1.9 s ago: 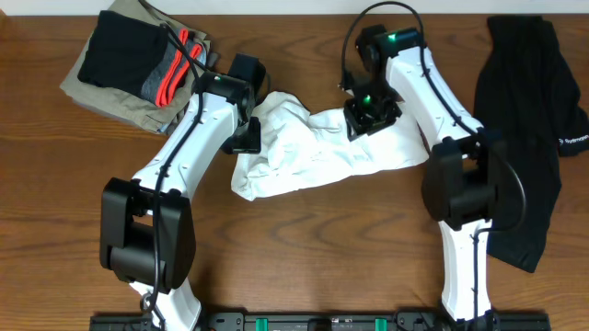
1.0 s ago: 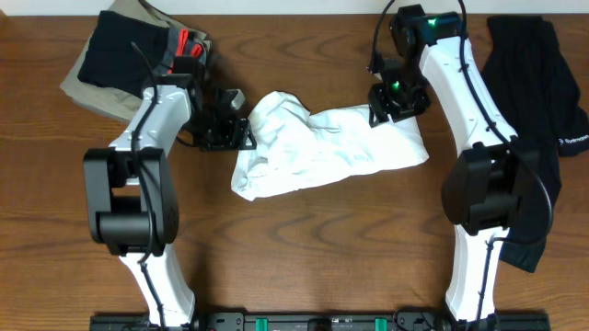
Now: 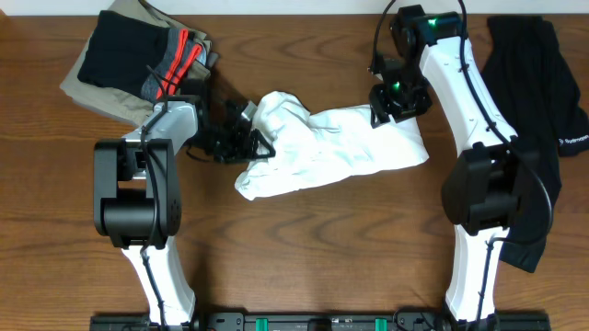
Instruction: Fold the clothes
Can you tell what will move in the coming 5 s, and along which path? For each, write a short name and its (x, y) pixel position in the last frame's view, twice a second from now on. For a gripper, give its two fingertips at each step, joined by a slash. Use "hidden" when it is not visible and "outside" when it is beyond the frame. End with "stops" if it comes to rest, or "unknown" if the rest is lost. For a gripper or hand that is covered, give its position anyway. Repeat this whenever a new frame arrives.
robot's left gripper: (260, 155)/(274, 153) (248, 152)/(263, 147) (240, 150)/(257, 145) (220, 143)/(240, 139) (215, 151)/(236, 148) (229, 158)/(250, 155) (253, 160)/(271, 158) (257, 152)/(274, 149) (265, 146)/(280, 143) (234, 149)/(248, 145) (250, 152)/(270, 154)

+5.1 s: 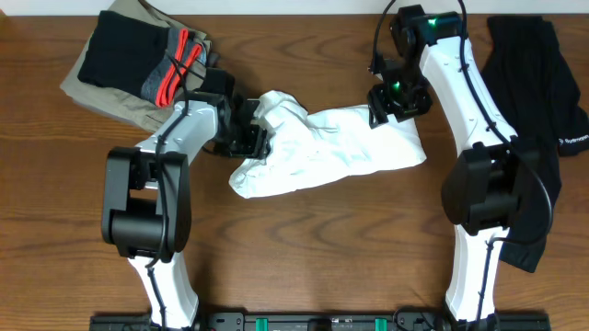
white t-shirt: (321, 147) (311, 147) (302, 146) (300, 145) (309, 142) (330, 135) (343, 131) stops
robot's left gripper: (249, 152)/(268, 153) (241, 151)/(242, 151) (229, 145)/(230, 145) (228, 143)/(229, 143) (262, 122)/(263, 122) (345, 115)/(346, 115) (368, 121)/(369, 122) (352, 107)/(391, 121) (244, 60)/(293, 62) (195, 87)/(241, 78) (193, 90)/(239, 81)
robot's right gripper: (372, 125)/(397, 120) (373, 125)/(397, 120) (364, 137)/(364, 137) (370, 147)/(370, 147) (369, 147)/(369, 147) (368, 147)/(368, 147) (365, 148)/(365, 148) (365, 148)/(365, 148) (367, 151)/(368, 151) (353, 122)/(367, 120) (330, 144)/(346, 141)

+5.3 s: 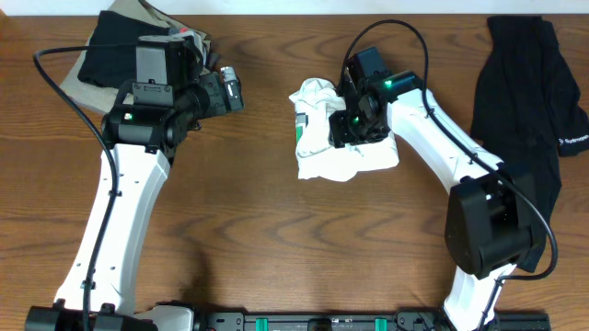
white t-shirt: (341, 134) (341, 135) (355, 138) (362, 140) (362, 139) (362, 138) (363, 136) (364, 136) (365, 135) (368, 132) (372, 131)
robot's right gripper: (331, 141)/(353, 139) (351, 149)/(351, 149) (399, 149)/(399, 149) (402, 132)/(416, 132) (367, 115)/(377, 110) (364, 114)/(364, 114) (387, 93)/(400, 88) (379, 105)/(404, 101) (361, 153)/(375, 152) (388, 132)/(388, 132) (403, 143)/(425, 142)

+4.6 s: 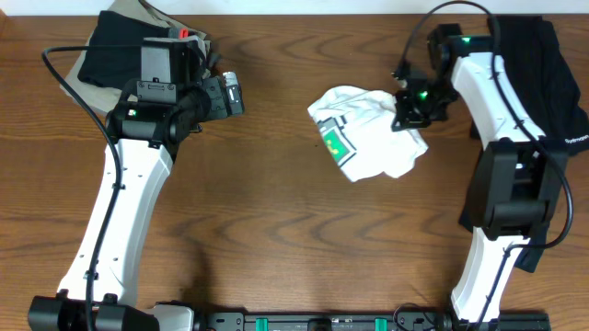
white t-shirt: (368, 131) (373, 131) (378, 131) (380, 131) (363, 135) (324, 143) (296, 149) (296, 149) (296, 149) (293, 139) (283, 126)
robot's left gripper: (194, 96)/(239, 87) (194, 96)/(239, 87) (194, 96)/(239, 88) (194, 102)/(239, 94) (194, 103)/(239, 95) (194, 104)/(239, 96) (240, 111)/(284, 108) (273, 176)/(315, 178) (252, 184)/(294, 188) (227, 169)/(267, 173) (191, 129)/(231, 134)
robot's right gripper: (398, 128)/(398, 128) (408, 145)/(431, 144) (445, 105)/(447, 105) (433, 122)/(433, 122) (412, 138)/(412, 138) (341, 159)/(341, 159) (378, 75)/(400, 75) (424, 79)/(447, 83) (424, 78)/(447, 82) (422, 86)/(445, 90) (421, 87)/(443, 90)

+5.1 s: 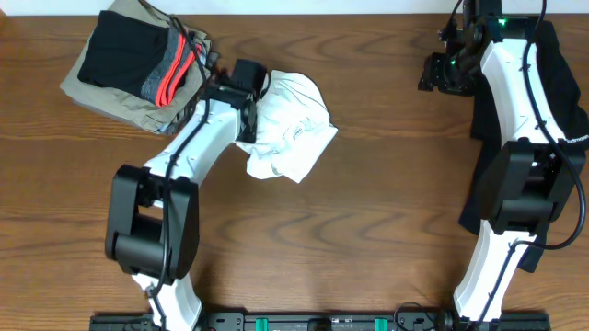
white t-shirt: (281, 123) (279, 123) (279, 123) (278, 123) (278, 123) (277, 96) (276, 68) (218, 34) (123, 41) (114, 51) (114, 59)
robot's left gripper: (200, 116)/(241, 125) (287, 112)/(321, 138) (303, 133)/(333, 160) (293, 129)/(322, 155) (295, 133)/(319, 153) (305, 142)/(306, 144) (279, 78)/(281, 79) (200, 20)/(203, 21) outside (93, 18)/(95, 19) (138, 61)/(140, 62)

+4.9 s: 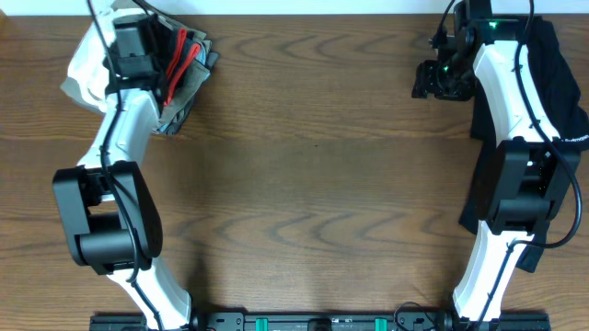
white t-shirt: (112, 59) (119, 60) (126, 61) (133, 63) (137, 65) stops
robot's left gripper: (126, 54)/(129, 56) (158, 59)/(196, 81) (163, 34)/(165, 34) (107, 41)/(108, 41) (128, 57)/(129, 57) (119, 41)/(123, 39) (61, 38)/(110, 24) (69, 75)/(124, 61) stops
robot's right gripper: (414, 94)/(439, 96) (414, 93)/(439, 95) (414, 92)/(439, 94) (414, 93)/(439, 95) (414, 93)/(439, 95) (412, 90)/(441, 93) (410, 75)/(453, 76) (445, 23)/(506, 17) (451, 22)/(514, 15) (453, 38)/(517, 30) (434, 100)/(493, 87)

